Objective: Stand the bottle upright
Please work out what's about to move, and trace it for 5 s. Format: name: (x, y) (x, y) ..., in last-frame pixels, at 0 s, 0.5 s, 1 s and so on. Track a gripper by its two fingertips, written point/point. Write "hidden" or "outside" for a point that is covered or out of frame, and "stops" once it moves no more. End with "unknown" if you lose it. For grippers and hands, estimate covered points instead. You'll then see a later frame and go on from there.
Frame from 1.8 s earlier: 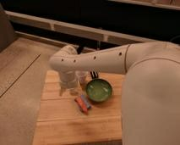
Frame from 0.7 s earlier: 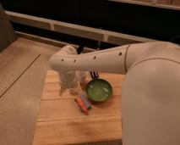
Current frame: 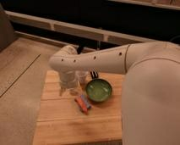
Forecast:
robot's right gripper: (62, 95)/(80, 93) (62, 95)/(80, 93) (61, 81)/(78, 78) (67, 66)/(82, 61) (68, 65)/(83, 59) (61, 64)/(73, 56) (62, 65)/(73, 58) (63, 65)/(73, 58) (62, 67)/(72, 60) (65, 69)/(75, 62) (67, 73)/(78, 68)

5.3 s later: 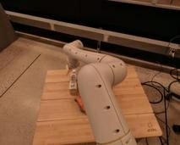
small white bottle: (73, 83) (73, 83) (73, 83) (73, 83) (73, 83) (73, 83) (73, 83) (74, 83) (74, 81) (74, 79) (73, 76)
robot's right gripper: (67, 74)/(78, 70) (68, 76)/(80, 72) (66, 76)/(77, 71) (67, 77)/(78, 73) (67, 78)/(79, 74) (65, 80)/(77, 75) (67, 79)/(79, 75) (67, 79)/(78, 74) (68, 77)/(76, 73) (71, 75)/(72, 75) (69, 67)/(69, 67)

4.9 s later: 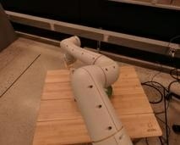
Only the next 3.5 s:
small white bottle: (74, 77) (70, 73) (67, 67) (71, 69) (74, 71) (76, 72) (77, 73) (77, 74)
robot's right gripper: (70, 69)/(71, 68) (62, 62)/(63, 61) (60, 58)/(61, 57) (63, 60)/(64, 59) (68, 60)/(68, 60) (68, 62)/(72, 59) (65, 66)/(76, 58) (65, 67)/(78, 58)

